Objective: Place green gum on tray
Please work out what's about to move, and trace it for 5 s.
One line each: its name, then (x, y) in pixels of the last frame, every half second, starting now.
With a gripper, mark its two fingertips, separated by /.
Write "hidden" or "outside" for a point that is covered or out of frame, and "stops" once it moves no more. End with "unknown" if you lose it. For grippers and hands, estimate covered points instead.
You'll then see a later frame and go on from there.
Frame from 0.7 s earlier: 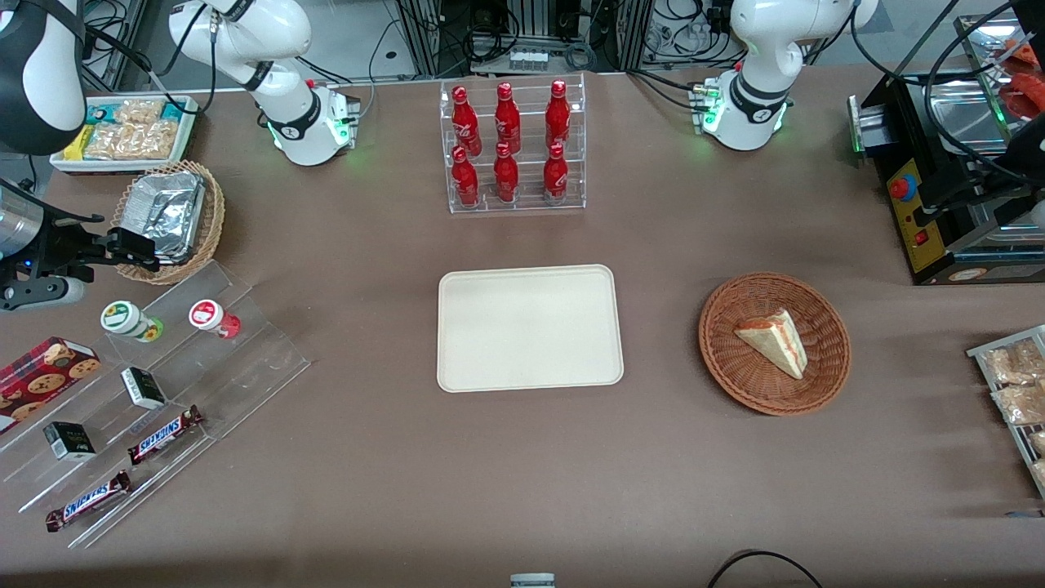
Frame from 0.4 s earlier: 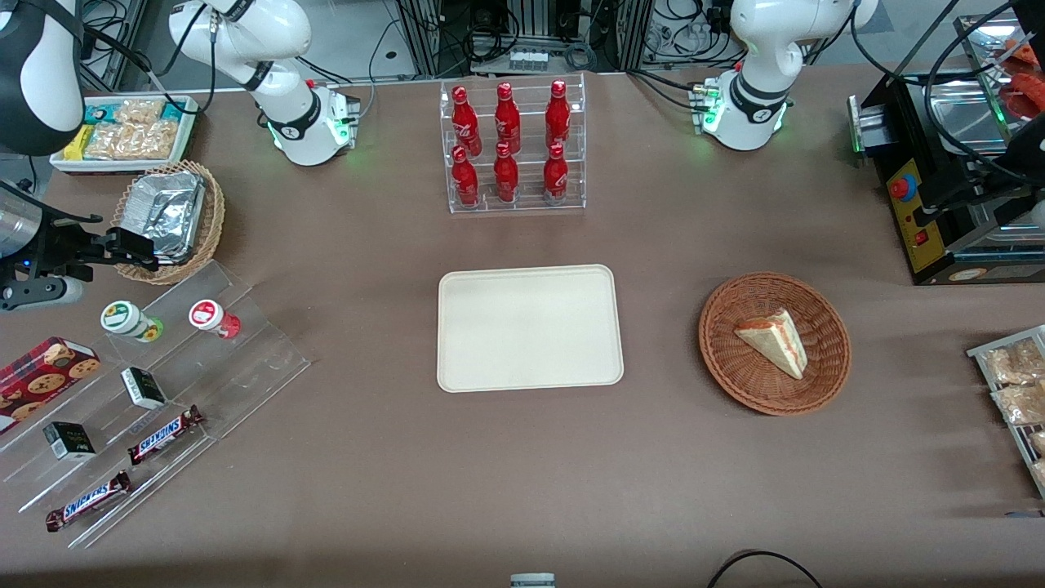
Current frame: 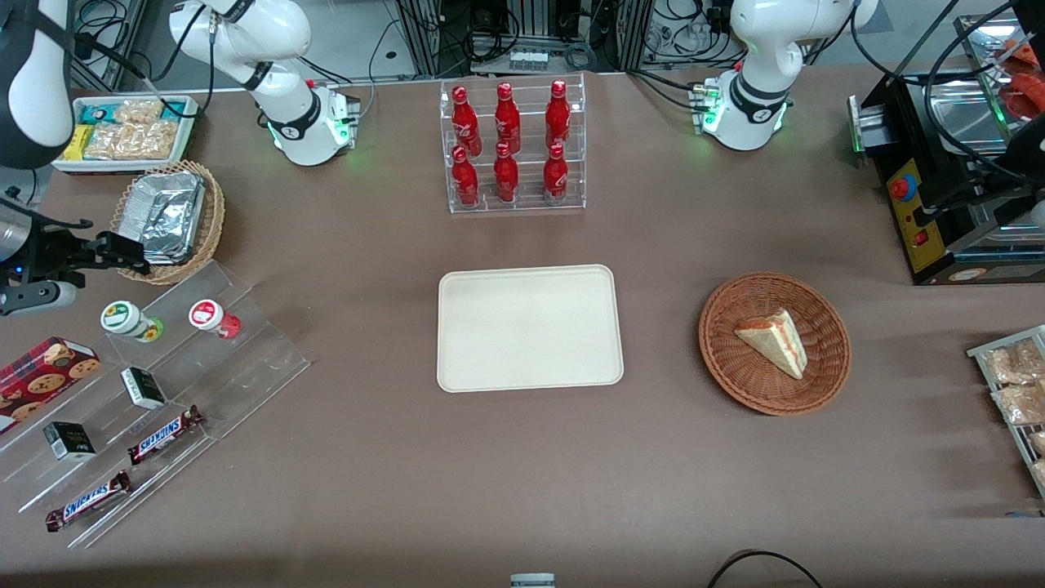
green gum bottle with white lid: (131, 322) (131, 322) (131, 322) (131, 322) (131, 322) (130, 322) (135, 324) (185, 319) hidden hidden hidden
gripper: (87, 282)/(146, 270) (65, 314)/(119, 285) (62, 336)/(107, 296) (83, 342)/(124, 304) (99, 341)/(138, 305) (114, 335)/(139, 313) (113, 336)/(138, 311) (176, 328)/(203, 307) (273, 310)/(303, 294) (381, 290)/(412, 282) (464, 307)/(494, 304)

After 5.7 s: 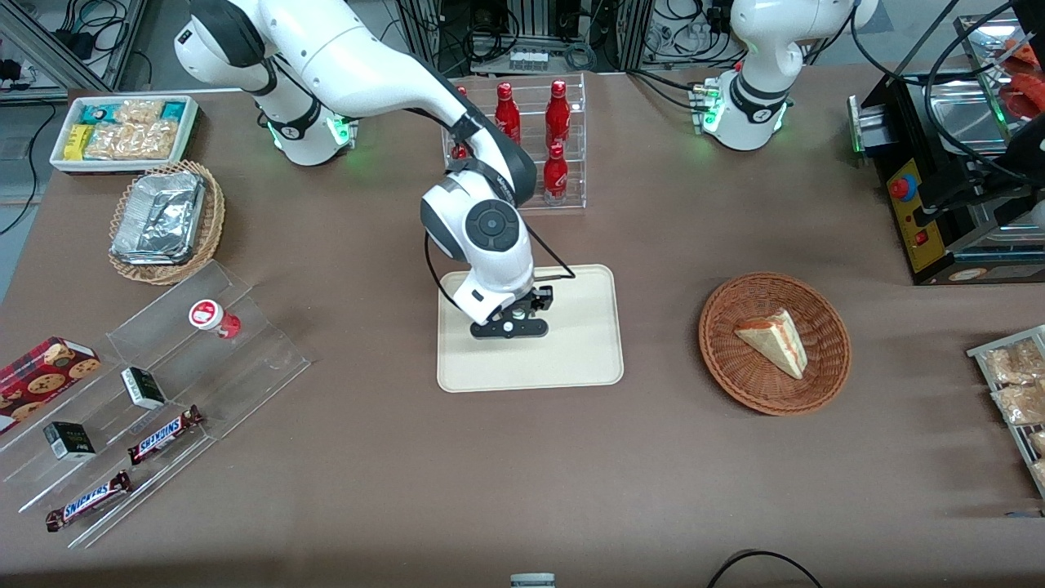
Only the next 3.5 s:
gripper: (504, 313)/(532, 312) (508, 322)/(535, 320) (506, 325)/(536, 324) (499, 325)/(542, 322) (492, 332)/(537, 325) (461, 326)/(510, 318) (384, 334)/(436, 323) (275, 340)/(330, 339)

